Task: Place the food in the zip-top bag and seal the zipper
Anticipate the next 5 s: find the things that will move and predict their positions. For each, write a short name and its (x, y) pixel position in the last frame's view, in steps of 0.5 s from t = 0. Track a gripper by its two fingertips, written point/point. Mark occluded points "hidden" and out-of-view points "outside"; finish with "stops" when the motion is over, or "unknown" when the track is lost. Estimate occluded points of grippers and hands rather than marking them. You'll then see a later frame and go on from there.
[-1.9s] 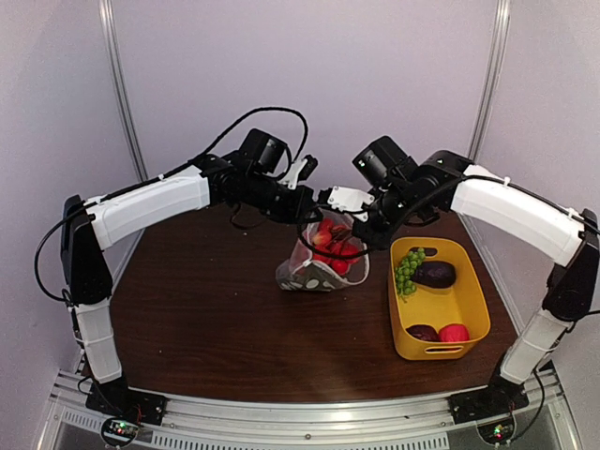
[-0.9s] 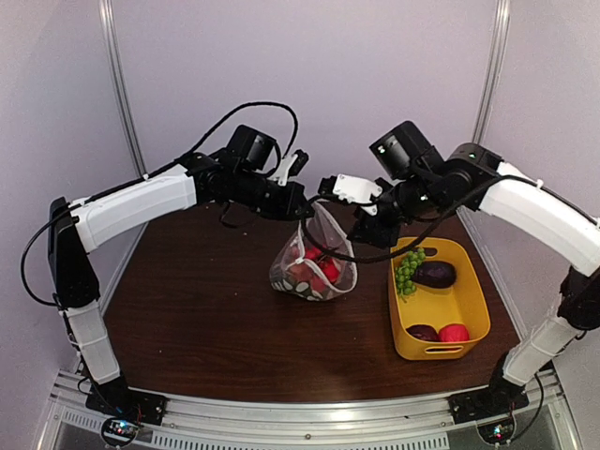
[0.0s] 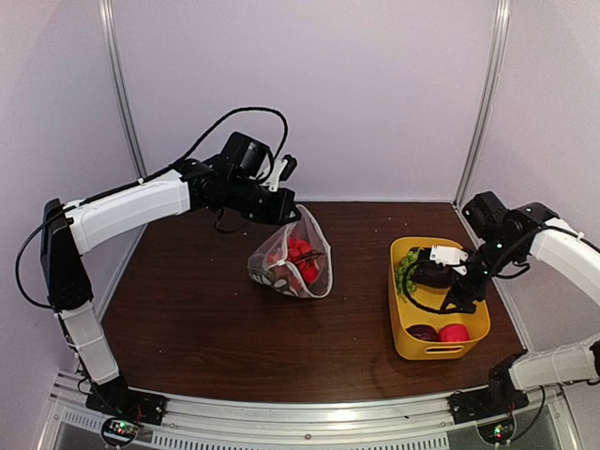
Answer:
dark red oval fruit: (423, 336) (423, 336) (423, 331) (424, 318) (424, 306) (425, 298) (425, 314) (433, 313) (428, 307) (424, 304) (430, 309)
robot's right gripper: (441, 311)/(447, 280) (431, 338)/(431, 314) (422, 347)/(420, 324) (423, 342)/(421, 323) (429, 310)/(429, 289) (432, 304)/(433, 284) (432, 329)/(433, 309) (414, 293)/(423, 274) (402, 272)/(416, 256) (414, 246)/(415, 245) (417, 245)/(424, 238)

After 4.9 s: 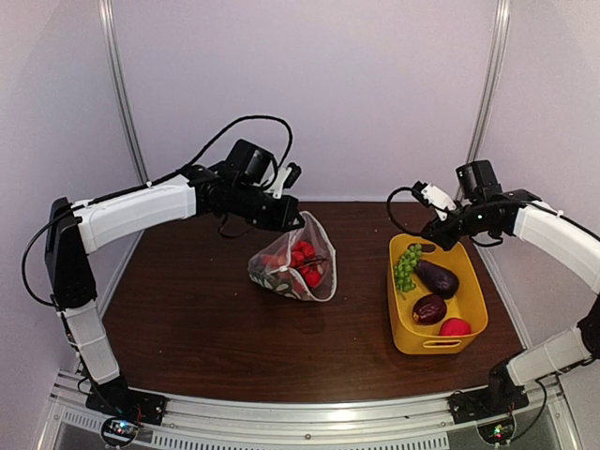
purple eggplant: (436, 278) (437, 279) (437, 279) (437, 279) (437, 279) (447, 268) (388, 224) (340, 242) (310, 254) (327, 249) (334, 250)
robot's left gripper: (303, 225)/(303, 225) (303, 226)/(303, 226) (304, 226)/(304, 226) (304, 227)/(304, 227) (304, 228)/(304, 228) (304, 228)/(304, 228) (311, 218)/(311, 218) (317, 220)/(317, 220) (316, 221)/(316, 221) stops
robot's right gripper: (421, 235)/(426, 230) (406, 274)/(415, 263) (400, 274)/(409, 262) (403, 273)/(412, 261) (433, 285)/(447, 268) (442, 278)/(456, 262) (401, 235)/(409, 216) (335, 249)/(335, 226) (321, 267)/(325, 243) (330, 264)/(338, 240) (340, 267)/(348, 245)

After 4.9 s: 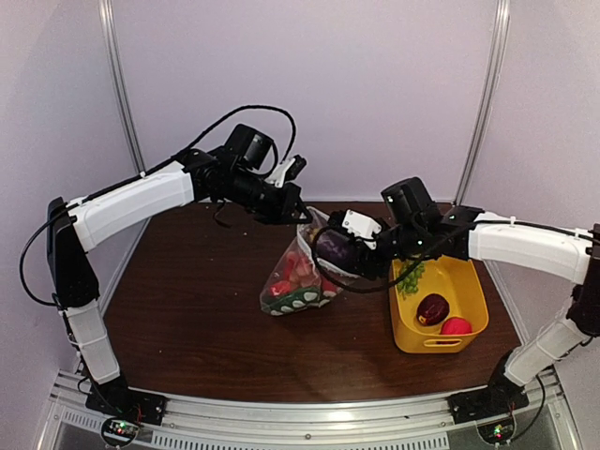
clear polka-dot zip-top bag: (306, 268) (306, 265) (310, 254) (315, 255) (318, 256) (314, 258) (312, 259) (312, 262) (313, 264) (316, 266) (318, 266)
purple eggplant: (336, 249) (324, 253) (323, 250) (330, 245) (336, 251) (329, 264) (325, 267) (325, 267) (326, 267) (325, 270) (323, 272)
bunch of small red fruits: (306, 272) (309, 267) (314, 260) (320, 262) (321, 262) (317, 261) (317, 262) (317, 263) (319, 265) (323, 264) (324, 263)
robot's left gripper: (311, 221)/(311, 221) (320, 221)/(320, 221) (321, 218)/(322, 218) (330, 210)/(330, 210) (327, 213)/(327, 213) (322, 218)/(322, 218) (323, 223)/(323, 223) (317, 226)/(317, 226) (316, 229)/(316, 229) (274, 268)/(290, 287) (277, 275)/(290, 289)
robot's right gripper: (341, 267)/(350, 245) (319, 265)/(330, 249) (317, 250)/(334, 250) (322, 232)/(342, 241) (324, 214)/(350, 226) (357, 218)/(371, 203) (341, 243)/(345, 235) (342, 246)/(348, 238) (342, 242)/(350, 231) (347, 240)/(347, 240) (346, 244)/(346, 244)

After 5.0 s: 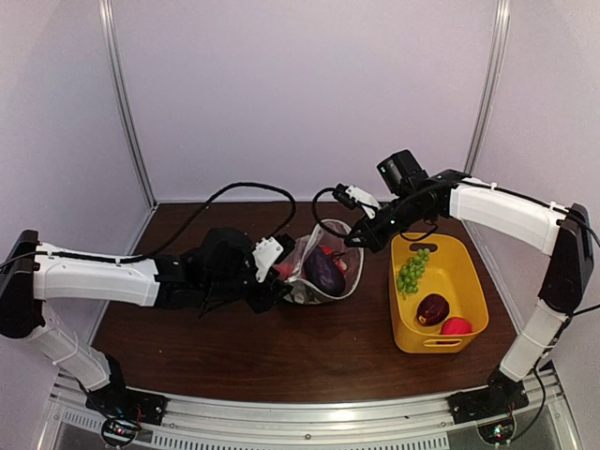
clear polka-dot zip-top bag: (318, 266) (320, 266) (317, 257) (318, 264) (316, 264) (309, 261) (307, 260) (319, 278) (324, 289) (325, 289) (324, 283)
purple eggplant: (323, 272) (322, 268) (321, 248) (315, 269) (314, 270) (307, 266) (306, 263) (319, 280) (324, 291) stops
bunch of small red fruits: (324, 263) (327, 264) (331, 270) (329, 273) (327, 274) (324, 276) (324, 278) (338, 294) (344, 303) stops
robot's left gripper: (278, 275)/(291, 289) (289, 276)/(291, 278) (281, 224)/(283, 227) (283, 262)/(285, 265) (282, 261)/(284, 263) (272, 251)/(273, 253) (261, 248)/(263, 250) (261, 262)/(268, 277) (264, 281)/(270, 296) (272, 294)/(276, 303) (275, 291)/(275, 291)
robot's right gripper: (346, 244)/(346, 244) (347, 243)/(347, 243) (363, 209)/(363, 209) (374, 240)/(378, 229) (387, 272)/(386, 251) (350, 249)/(350, 229) (350, 231)/(350, 231) (363, 254)/(363, 254) stops

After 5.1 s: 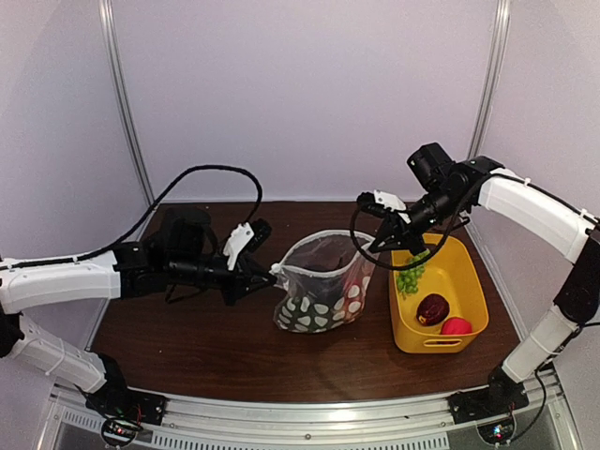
clear polka-dot zip-top bag: (323, 281) (323, 287) (310, 288) (297, 297) (289, 302) (282, 304) (281, 303) (279, 305) (277, 302) (279, 293) (285, 290)
purple eggplant: (322, 286) (321, 291) (304, 295) (296, 302) (287, 304) (280, 305) (278, 304) (278, 305) (276, 299) (278, 289) (283, 285)
bunch of small red fruits: (340, 301) (338, 308) (318, 316) (311, 321) (304, 324) (297, 327) (294, 327) (292, 331) (285, 330) (289, 316) (300, 313)
robot's left gripper: (275, 281)/(275, 281) (266, 282)/(266, 283) (277, 261)/(277, 262) (276, 268)/(277, 269) (250, 272)/(251, 272) (249, 265)/(249, 265) (246, 263)/(246, 263) (244, 261)/(244, 262) (231, 252)/(231, 252) (225, 249)/(226, 249) (238, 252)/(238, 252)
robot's right gripper: (372, 250)/(371, 250) (378, 264)/(376, 256) (338, 261)/(329, 229) (296, 267)/(292, 238) (277, 290)/(273, 260) (256, 279)/(256, 261) (251, 272)/(251, 265) (250, 270)/(250, 268) (266, 259)/(266, 257) (315, 258)/(315, 257) (345, 248)/(345, 247)

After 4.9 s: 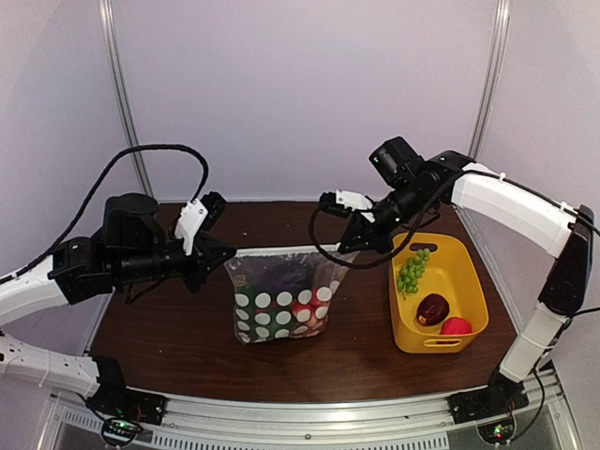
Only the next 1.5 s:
clear polka-dot zip-top bag: (285, 291) (288, 283) (299, 243) (321, 292)
purple eggplant: (283, 286) (286, 279) (298, 234) (318, 296)
bunch of small red fruits: (300, 314) (301, 306) (312, 264) (331, 283)
robot's left gripper: (233, 250)/(234, 250) (236, 244)/(237, 245) (260, 202)/(260, 202) (240, 253)/(255, 269)
robot's right gripper: (342, 250)/(342, 248) (356, 242)/(356, 241) (352, 204)/(352, 203) (358, 297)/(354, 278)

